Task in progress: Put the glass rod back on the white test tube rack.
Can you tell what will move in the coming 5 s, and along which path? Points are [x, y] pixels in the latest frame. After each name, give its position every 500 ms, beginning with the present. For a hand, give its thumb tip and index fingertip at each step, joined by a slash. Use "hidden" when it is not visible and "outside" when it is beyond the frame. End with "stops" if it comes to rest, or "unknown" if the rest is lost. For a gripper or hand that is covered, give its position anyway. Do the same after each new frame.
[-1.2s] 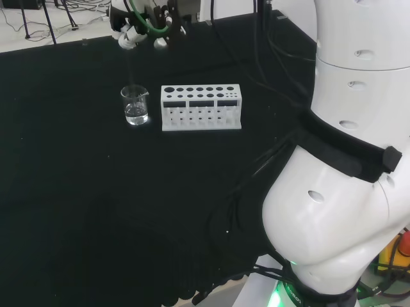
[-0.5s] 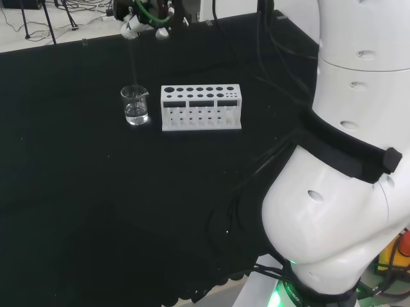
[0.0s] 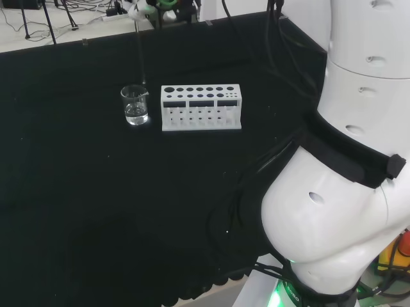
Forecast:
glass rod: [140, 48] [147, 38] [169, 35] [173, 37] [169, 41] [157, 45] [164, 50] [165, 52] [167, 57] [167, 66] [170, 76]
robot hand: [135, 15]/[132, 11] [144, 6]/[142, 2] [165, 3]/[163, 0] [170, 4]/[167, 1] [166, 8]/[163, 4] [156, 13]/[154, 8] [162, 18]/[160, 13] [163, 20]/[160, 16] [164, 26]/[161, 21] [165, 35]/[162, 31] [167, 46]/[165, 41]

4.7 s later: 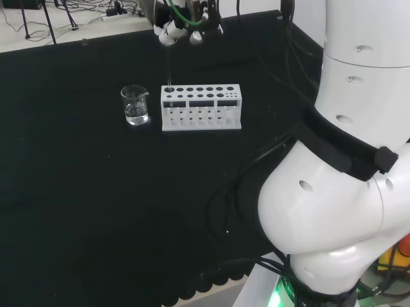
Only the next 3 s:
glass rod: [169, 72] [171, 79] [173, 79] [172, 81] [173, 83] stops
robot hand: [166, 42]/[163, 37] [168, 49]/[166, 44] [172, 49]/[169, 44] [172, 51]/[169, 46] [176, 52]/[169, 42] [177, 49]/[167, 33] [177, 44]/[166, 26]

